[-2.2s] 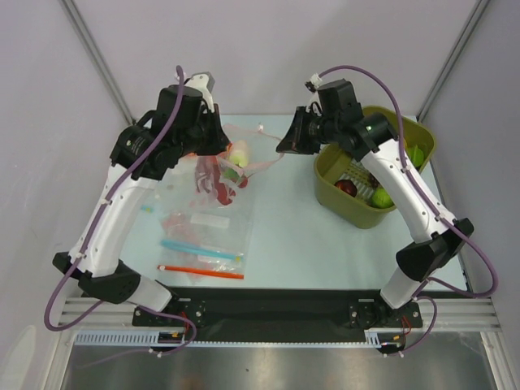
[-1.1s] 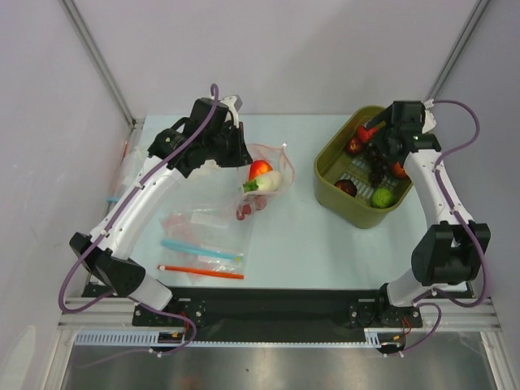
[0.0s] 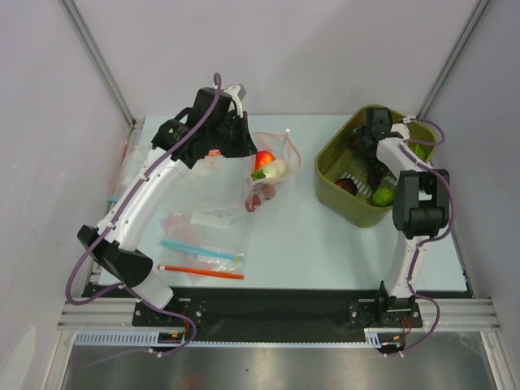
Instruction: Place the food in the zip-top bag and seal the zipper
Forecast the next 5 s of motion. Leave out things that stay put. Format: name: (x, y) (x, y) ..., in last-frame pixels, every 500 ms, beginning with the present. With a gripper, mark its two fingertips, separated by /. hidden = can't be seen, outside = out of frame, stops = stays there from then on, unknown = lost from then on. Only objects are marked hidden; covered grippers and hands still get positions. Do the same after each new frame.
clear bag with pink zipper: (270, 167) (268, 172) (267, 177) (270, 181) (271, 182) (268, 199) (270, 210) (273, 215) (278, 218) stops
dark red apple: (356, 143) (324, 146) (292, 149) (281, 169) (281, 171) (283, 184) (287, 194) (290, 201) (292, 204) (290, 204) (286, 203)
white radish with green leaves: (271, 170) (269, 175) (267, 180) (272, 187) (272, 186) (270, 205) (272, 217) (274, 224) stops
red-orange tomato: (264, 161) (263, 165) (263, 170) (268, 175) (268, 174) (268, 189) (273, 198) (278, 204) (294, 210) (311, 212) (305, 210)
red toy lobster: (260, 195) (258, 200) (257, 205) (262, 209) (261, 210) (256, 227) (257, 238) (260, 244) (273, 242) (288, 236) (283, 235)
robot's left gripper: (256, 150)/(256, 150) (256, 159)/(256, 159) (254, 160)/(254, 160) (262, 166)/(262, 166) (260, 164)/(260, 164) (259, 179)/(259, 179) (263, 193)/(263, 193) (268, 197)/(268, 197) (268, 197)/(271, 199) (266, 166)/(286, 185) (297, 169)/(314, 193)
robot's right gripper: (359, 134)/(363, 148) (344, 118)/(354, 128) (294, 150)/(305, 145) (280, 165)/(292, 157) (295, 160)/(314, 152) (314, 167)/(326, 156) (303, 200)/(301, 177) (303, 205)/(299, 187) (302, 197)/(302, 197) (300, 193)/(300, 193) (297, 191)/(297, 191)

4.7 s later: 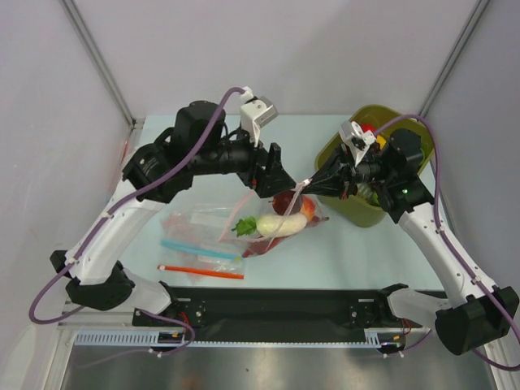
clear bag with pink zipper: (275, 219) (277, 220) (277, 217) (276, 215) (275, 218) (274, 222) (274, 222) (276, 219) (278, 219) (284, 217) (290, 201)
dark red apple: (286, 202) (287, 204) (287, 203) (287, 202) (286, 204) (286, 206) (287, 206) (289, 205) (291, 207) (297, 204) (301, 183)
white radish with green leaves: (274, 225) (275, 227) (273, 224) (271, 222) (272, 226) (273, 228) (274, 228) (273, 226) (271, 222) (278, 222) (290, 207)
red-orange tomato: (305, 210) (306, 210) (307, 212) (307, 212) (306, 213) (306, 214) (307, 214) (309, 216) (308, 221) (316, 217) (320, 193)
red toy lobster: (281, 235) (284, 236) (286, 233) (285, 232) (284, 235) (284, 237) (285, 237) (287, 236) (285, 236) (295, 234) (292, 221)
robot's left gripper: (276, 163)/(295, 185) (303, 174)/(315, 193) (306, 180)/(308, 183) (305, 179)/(307, 182) (302, 174)/(309, 186) (300, 172)/(307, 181) (300, 173)/(308, 188) (304, 185)/(304, 185) (304, 186)/(304, 186) (303, 183)/(303, 184) (295, 180)/(295, 180)
robot's right gripper: (299, 190)/(299, 190) (297, 191)/(297, 191) (296, 190)/(296, 190) (296, 189)/(296, 189) (296, 192)/(296, 192) (296, 193)/(296, 193) (297, 194)/(297, 194) (297, 194)/(296, 193) (300, 197)/(299, 194) (303, 189)/(303, 189) (313, 163)/(313, 163)

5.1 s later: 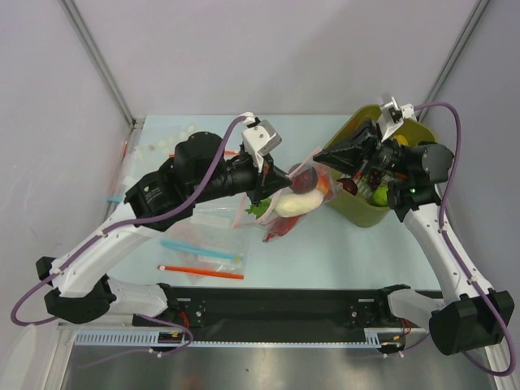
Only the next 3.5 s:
clear bag with pink zipper: (291, 197) (308, 179) (312, 182) (319, 197) (313, 216) (267, 266) stops
dark red apple: (302, 178) (319, 158) (323, 163) (336, 186) (329, 211) (263, 294) stops
white radish with green leaves: (292, 203) (308, 182) (309, 186) (318, 200) (303, 213) (243, 271) stops
red-orange tomato: (321, 187) (330, 173) (334, 178) (346, 201) (335, 223) (282, 276) stops
red toy lobster: (291, 218) (302, 203) (305, 206) (311, 215) (310, 225) (283, 252) stops
robot's left gripper: (291, 181)/(291, 181) (265, 195)/(265, 195) (260, 200)/(260, 200) (264, 195)/(264, 196) (266, 178)/(277, 184) (236, 150)/(268, 158) (233, 175)/(262, 174) (233, 185)/(259, 180)
robot's right gripper: (315, 156)/(315, 156) (337, 121)/(337, 121) (341, 131)/(341, 131) (352, 163)/(352, 163) (345, 180)/(355, 177) (365, 148)/(390, 159) (355, 155)/(378, 173) (354, 165)/(378, 181)

